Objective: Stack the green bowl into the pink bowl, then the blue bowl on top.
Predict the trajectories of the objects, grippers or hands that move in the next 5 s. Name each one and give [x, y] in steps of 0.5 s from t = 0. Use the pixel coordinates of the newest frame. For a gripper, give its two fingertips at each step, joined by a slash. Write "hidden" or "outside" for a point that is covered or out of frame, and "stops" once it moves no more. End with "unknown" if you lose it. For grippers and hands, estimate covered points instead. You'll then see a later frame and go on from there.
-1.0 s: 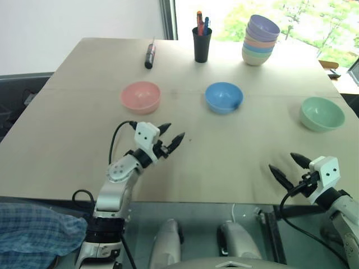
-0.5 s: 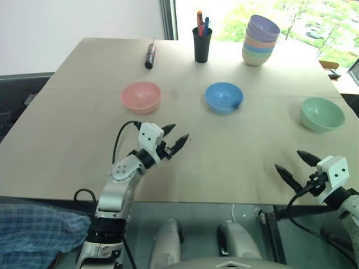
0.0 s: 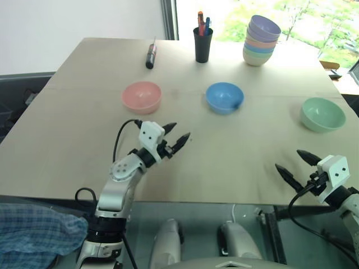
pink bowl: [141, 98] [141, 98] [143, 97] [144, 94] [161, 96] [192, 107] [194, 118] [196, 128] [197, 132] [193, 132] [192, 132]
left gripper: [177, 123]/[190, 132] [165, 109]/[179, 118] [140, 101]/[156, 110] [143, 102]/[151, 110] [165, 106]/[169, 114] [192, 114]/[196, 124] [187, 110]/[192, 126] [181, 106]/[187, 128] [180, 109]/[186, 134] [180, 110]/[187, 137] [179, 110]/[187, 137]
right gripper: [297, 150]/[275, 164] [284, 138]/[264, 157] [271, 129]/[253, 151] [270, 131]/[252, 153] [271, 134]/[253, 156] [279, 131]/[260, 152] [296, 122]/[275, 142] [313, 113]/[291, 132] [319, 112]/[300, 126] [314, 118]/[302, 129] [309, 118]/[301, 126]

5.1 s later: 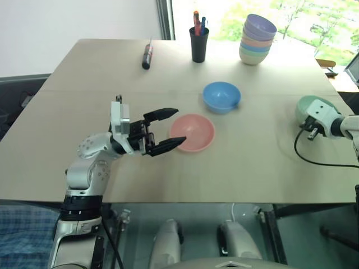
green bowl: [317, 113] [257, 88] [210, 108] [192, 119] [195, 132] [193, 131] [191, 131] [188, 132] stops
blue bowl: [222, 97] [222, 97] [222, 97] [222, 97] [222, 97] [221, 97] [221, 96] [224, 92] [217, 84] [194, 95] [188, 128]
left gripper: [179, 110]/[187, 137] [161, 109]/[171, 135] [131, 112]/[144, 137] [120, 114]/[134, 138] [122, 109]/[137, 134] [124, 108]/[139, 132] [124, 107]/[141, 129] [123, 105]/[140, 127] [125, 104]/[141, 126] [131, 100]/[145, 123] [138, 103]/[151, 126]
right gripper: [308, 118]/[301, 126] [252, 105]/[246, 112] [208, 126]/[205, 134] [193, 125]/[191, 137] [209, 96]/[207, 117] [218, 97]/[217, 114] [225, 100]/[224, 111] [224, 103]/[223, 110] [220, 100]/[218, 108] [202, 108]/[201, 122] [212, 104]/[214, 136]

